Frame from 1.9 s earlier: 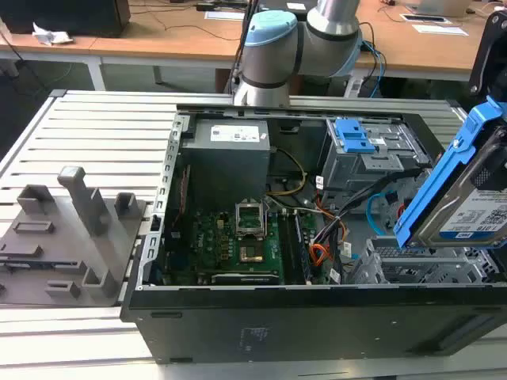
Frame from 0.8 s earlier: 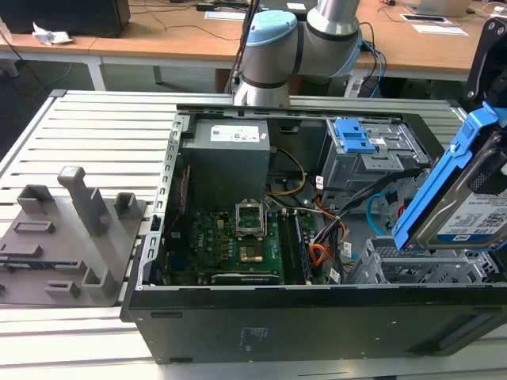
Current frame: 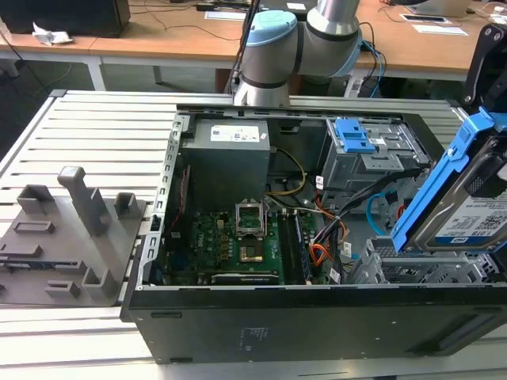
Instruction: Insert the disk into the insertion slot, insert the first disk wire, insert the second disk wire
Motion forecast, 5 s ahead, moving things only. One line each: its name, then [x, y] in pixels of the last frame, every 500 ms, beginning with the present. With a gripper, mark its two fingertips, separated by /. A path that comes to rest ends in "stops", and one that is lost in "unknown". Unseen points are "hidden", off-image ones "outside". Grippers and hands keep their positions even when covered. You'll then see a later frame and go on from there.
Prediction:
hard disk in blue caddy: [483, 189] [481, 192] [478, 195] [476, 199] [473, 202] [470, 205] [467, 208] [463, 207] [460, 203] [457, 201] [454, 202]
gripper: [463, 166]/[480, 189] [461, 169]/[478, 192] [458, 172]/[475, 195] [455, 177]/[471, 200] [452, 181]/[468, 203] [449, 185]/[465, 207] [447, 188]/[462, 210] [443, 187]/[457, 209] [440, 182]/[454, 204] [437, 180]/[450, 200] [433, 182]/[446, 201]

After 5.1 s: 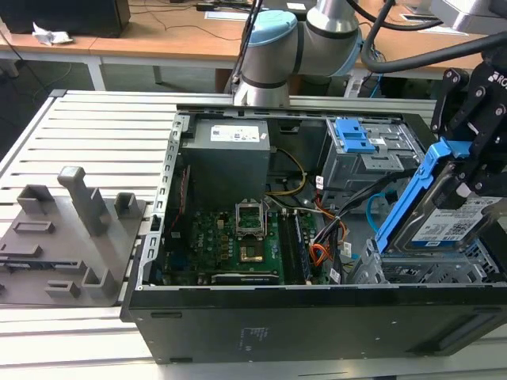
hard disk in blue caddy: [454, 202] [450, 205] [446, 211] [440, 219] [437, 224] [436, 226] [430, 234] [419, 250] [408, 266] [402, 275] [402, 275]
gripper: [433, 182]/[446, 202] [429, 186]/[442, 205] [424, 193]/[436, 213] [419, 201]/[430, 221] [415, 207]/[426, 226] [415, 208]/[425, 227] [414, 205]/[427, 230] [415, 209]/[425, 227] [419, 217]/[420, 218] stops

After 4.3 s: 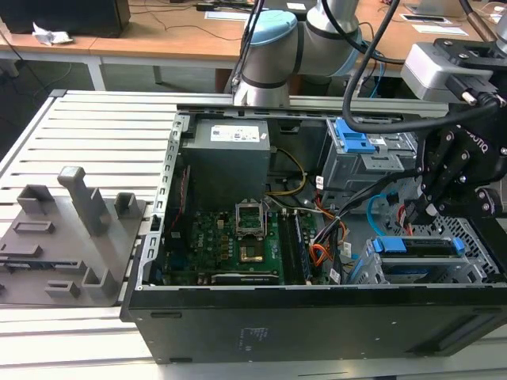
gripper: [419, 217]/[420, 218] [420, 217]/[420, 218] [427, 217]/[427, 218] [428, 219]/[428, 219] [426, 222]/[427, 222] [426, 223]/[426, 223] [426, 224]/[426, 224] [425, 225]/[425, 225] [424, 226]/[425, 226] stops

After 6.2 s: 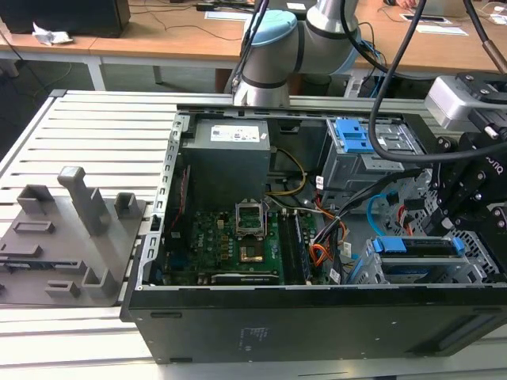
gripper: [434, 228]/[435, 229] [435, 228]/[435, 229] [435, 228]/[435, 229] [433, 226]/[437, 232] [428, 215]/[440, 237] [422, 204]/[433, 225] [415, 193]/[426, 213] [408, 181]/[418, 199] [407, 180]/[418, 197] [406, 186]/[417, 203] [405, 190]/[415, 208]

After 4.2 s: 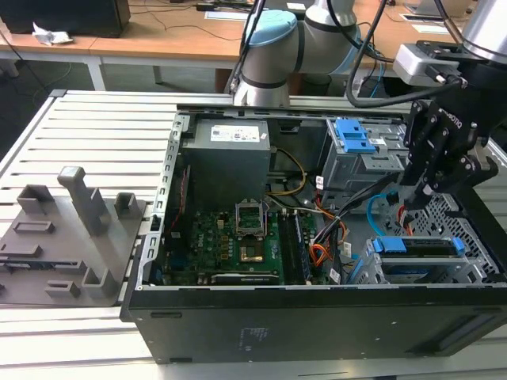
red and orange disk wire with black connector: [405, 217] [404, 216] [403, 216] [403, 216] [403, 216] [405, 217] [407, 219] [410, 222] [413, 226] [417, 229] [417, 229]
gripper: [408, 182]/[419, 200] [405, 189]/[415, 207] [405, 190]/[415, 208] [408, 197]/[410, 201] [408, 197]/[410, 201] [411, 197]/[413, 201] [418, 208]/[420, 212] [425, 222]/[427, 226] [430, 226]/[432, 230] [432, 230]/[435, 234] [432, 232]/[435, 236]

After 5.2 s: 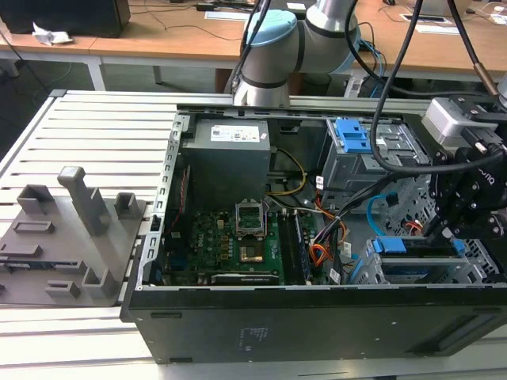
gripper: [433, 234]/[436, 239] [433, 236]/[435, 240] [431, 234]/[436, 243] [438, 226]/[443, 235] [444, 218]/[450, 227] [445, 217]/[451, 226] [446, 218]/[450, 225] [448, 221]/[448, 221] stops

